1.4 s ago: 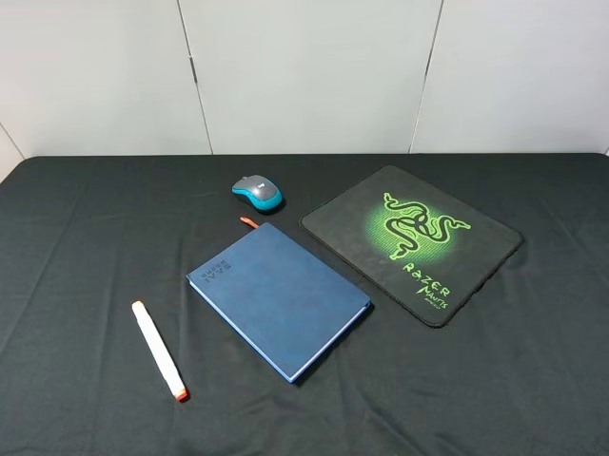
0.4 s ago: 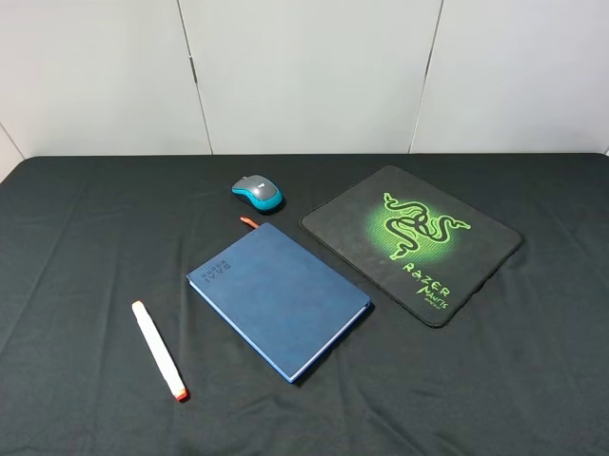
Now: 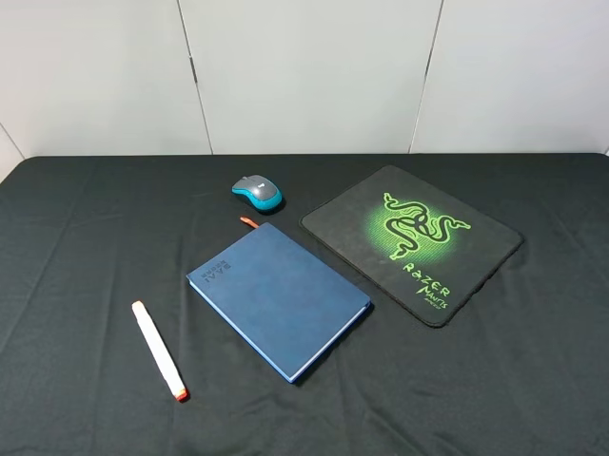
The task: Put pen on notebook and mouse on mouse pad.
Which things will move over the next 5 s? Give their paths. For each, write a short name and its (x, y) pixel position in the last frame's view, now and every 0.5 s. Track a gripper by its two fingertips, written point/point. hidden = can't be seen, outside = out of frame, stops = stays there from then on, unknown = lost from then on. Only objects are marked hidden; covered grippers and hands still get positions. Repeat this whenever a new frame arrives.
left gripper: outside outside outside outside (7, 306)/(70, 272) (53, 318)/(149, 289) (98, 342)/(186, 317) (110, 355)/(195, 333) (115, 359)/(197, 338) (118, 365)/(192, 345) (132, 361)/(178, 348)

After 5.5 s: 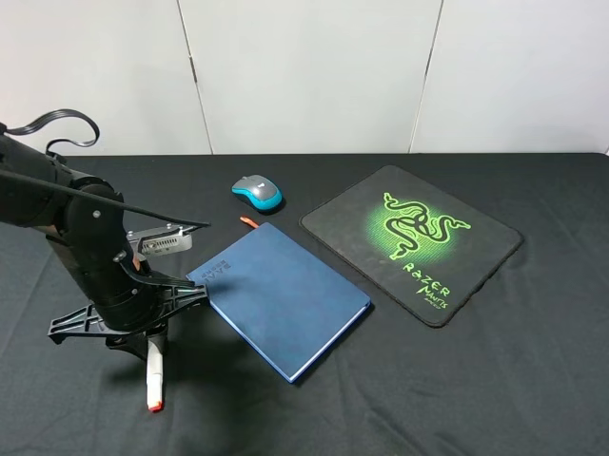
white pen with orange tip: (155, 359) (154, 361) (157, 334) (179, 287) (231, 275) (252, 276) (257, 283) (259, 287) stops
left gripper: (147, 357)/(163, 352) (146, 359)/(163, 354) (149, 333)/(168, 326) (171, 288)/(190, 280) (224, 278)/(241, 270) (245, 281)/(261, 273) (248, 290)/(272, 277) (245, 297)/(298, 268) (243, 301)/(314, 263) (199, 271)/(282, 244) (141, 246)/(228, 221)

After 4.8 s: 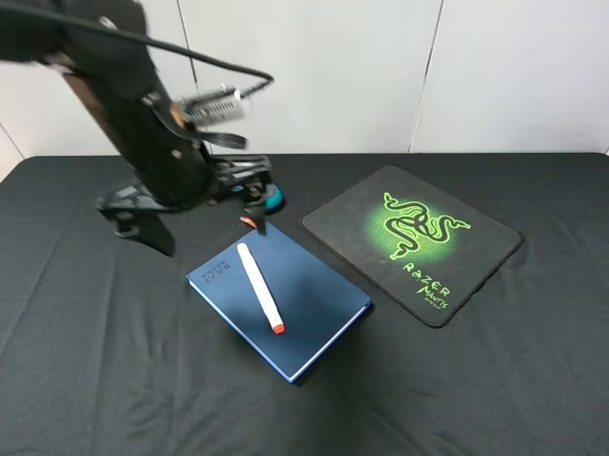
left gripper: (172, 253)/(264, 233) (95, 235)/(176, 203) (18, 218)/(88, 173) (0, 285)/(13, 239) outside outside outside outside outside outside outside

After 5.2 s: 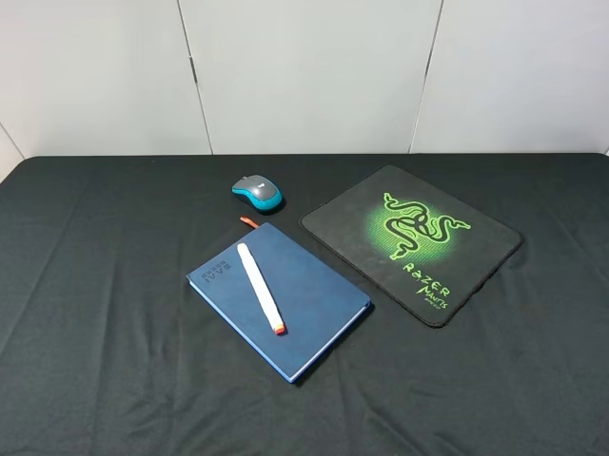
right gripper: outside outside (467, 105)/(523, 84) (394, 118)/(451, 91) (292, 133)/(346, 98) (243, 152)/(291, 115) (242, 176)/(284, 142) (242, 200)/(276, 170) (238, 196)/(272, 169) (238, 203)/(271, 175) (238, 208)/(270, 181)

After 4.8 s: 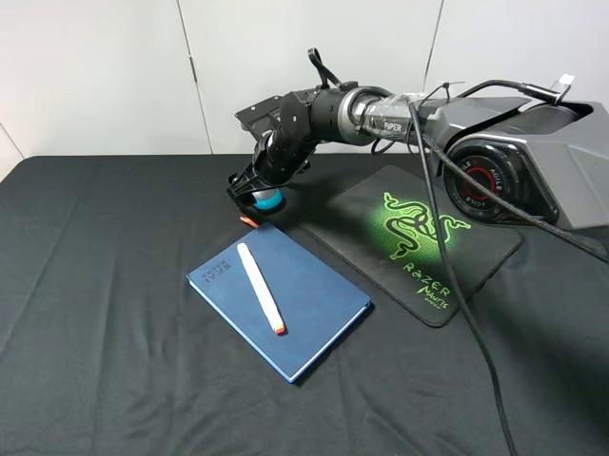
gray and teal mouse: (258, 193) (258, 193) (259, 192) (259, 176) (259, 161) (268, 134) (318, 137) (354, 166) (390, 195) (427, 224) (426, 232)
right gripper: (238, 208)/(271, 180) (240, 208)/(268, 183) (245, 204)/(265, 185) (244, 189)/(264, 170) (243, 174)/(264, 155) (252, 148)/(273, 128) (302, 152)/(322, 131) (338, 180)/(358, 160) (374, 209)/(395, 188) (411, 237)/(431, 216) (410, 246)/(432, 224)

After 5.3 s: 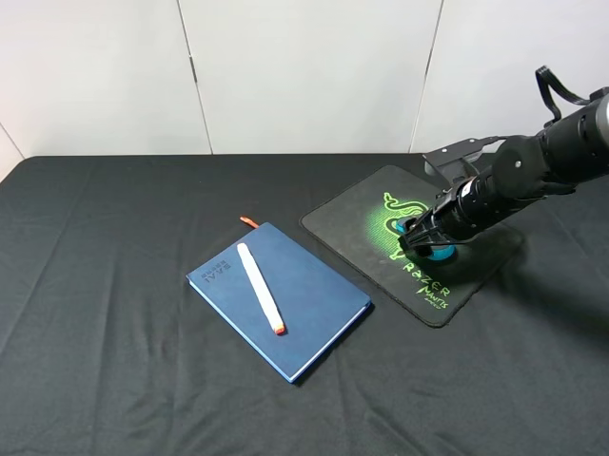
right gripper: (409, 251)/(432, 229) (405, 256)/(436, 222) (406, 242)/(441, 209) (432, 209)/(468, 178) (480, 212)/(521, 181) (556, 213)/(599, 185) outside outside outside outside outside

